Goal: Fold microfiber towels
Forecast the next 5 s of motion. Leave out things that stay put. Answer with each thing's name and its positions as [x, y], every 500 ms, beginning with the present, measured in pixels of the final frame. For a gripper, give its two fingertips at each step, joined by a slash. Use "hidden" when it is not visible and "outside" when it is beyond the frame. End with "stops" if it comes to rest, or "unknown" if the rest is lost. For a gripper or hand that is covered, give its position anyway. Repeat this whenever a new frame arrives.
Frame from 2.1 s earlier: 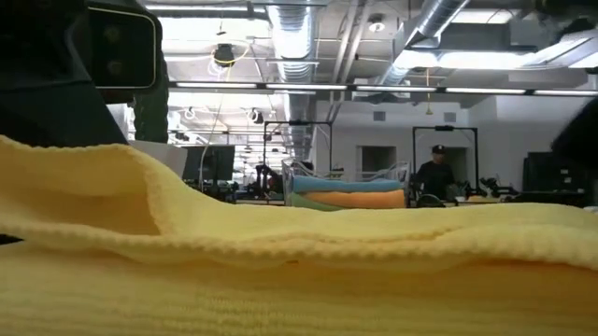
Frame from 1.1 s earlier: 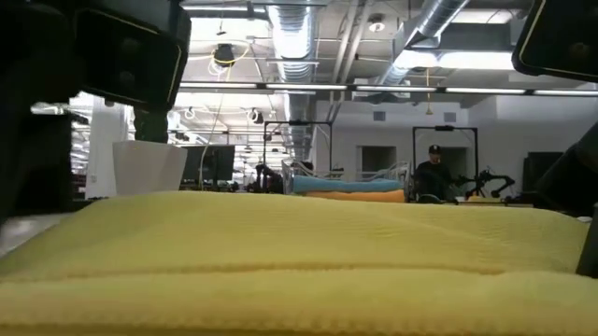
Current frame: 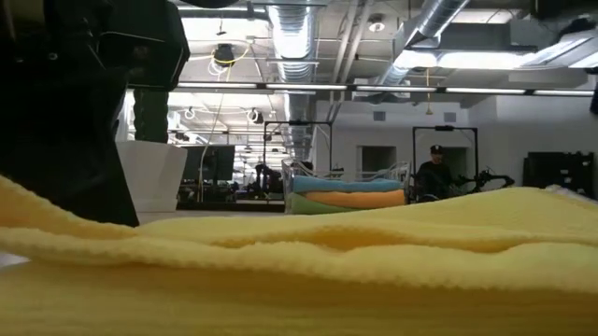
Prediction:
yellow microfiber towel: [313, 276] [313, 276] [313, 276] [324, 276] [363, 269] [408, 260] [407, 237] [338, 194] [287, 151] [319, 147] [340, 165]
robot's left gripper: [124, 259]/[124, 259] [145, 244]/[145, 244] [155, 241]/[155, 241] [169, 237]/[169, 237] [189, 228]/[189, 228] [202, 229]/[202, 229] [206, 144]/[206, 144] [176, 12]/[176, 12] outside stops
robot's right gripper: outside outside outside [589, 286]/outside outside [571, 293]/outside [544, 290]/[546, 291] [386, 204]/[387, 204] [308, 116]/[309, 117] [348, 128]/[349, 129] [369, 151]/[369, 151]

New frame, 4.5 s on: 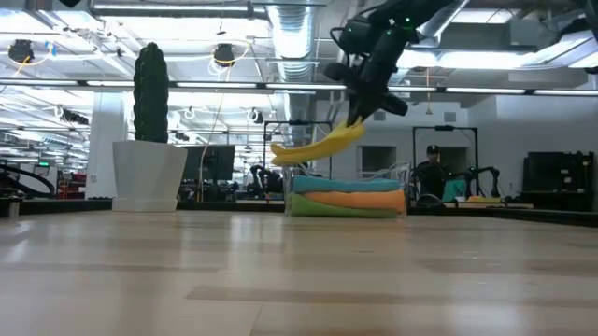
yellow microfiber towel: [319, 147] [340, 165] [342, 172] stops
robot's left gripper: outside outside outside outside [139, 28]/[139, 28] [139, 72]/[139, 72] [132, 99]/[132, 98] [54, 78]/[54, 78] [53, 85]/[53, 85] stops
robot's right gripper: [348, 128]/[349, 129] [369, 151]/[369, 151] [375, 154]/[389, 157] [367, 52]/[373, 67] [418, 3]/[414, 25] [447, 42]/[437, 69] [445, 71]/[442, 92] [444, 111]/[445, 129] [445, 118]/[447, 135] stops

